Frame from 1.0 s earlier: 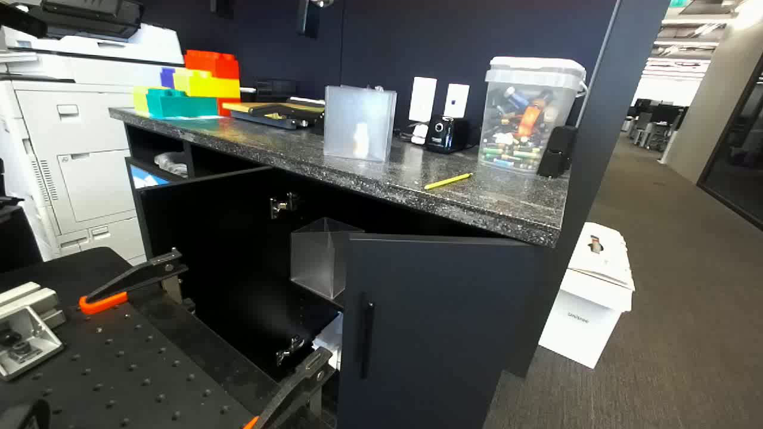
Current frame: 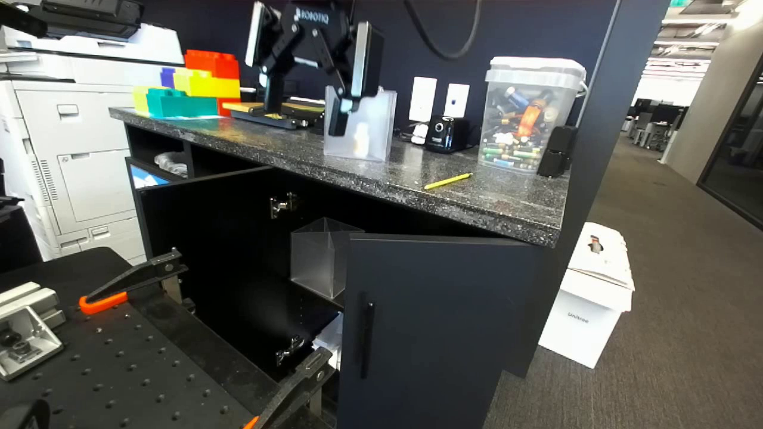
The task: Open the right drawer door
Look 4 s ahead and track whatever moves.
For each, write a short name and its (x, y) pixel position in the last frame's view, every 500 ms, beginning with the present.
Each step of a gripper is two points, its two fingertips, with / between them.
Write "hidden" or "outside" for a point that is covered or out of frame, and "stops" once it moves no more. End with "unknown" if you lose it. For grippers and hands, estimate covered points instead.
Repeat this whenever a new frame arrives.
black cabinet door with bar handle: (428, 344) (428, 344) (428, 344) (430, 347) (450, 365) (504, 388) (450, 369) (460, 373) (490, 384)
black two-finger gripper: (272, 114)/(336, 135) (305, 180)/(345, 207) (318, 198)/(352, 223) (327, 228)/(363, 253) (350, 268)/(391, 302) (382, 321)/(430, 360) (335, 299)/(380, 325) (334, 272)/(387, 298) (339, 276)/(392, 304)

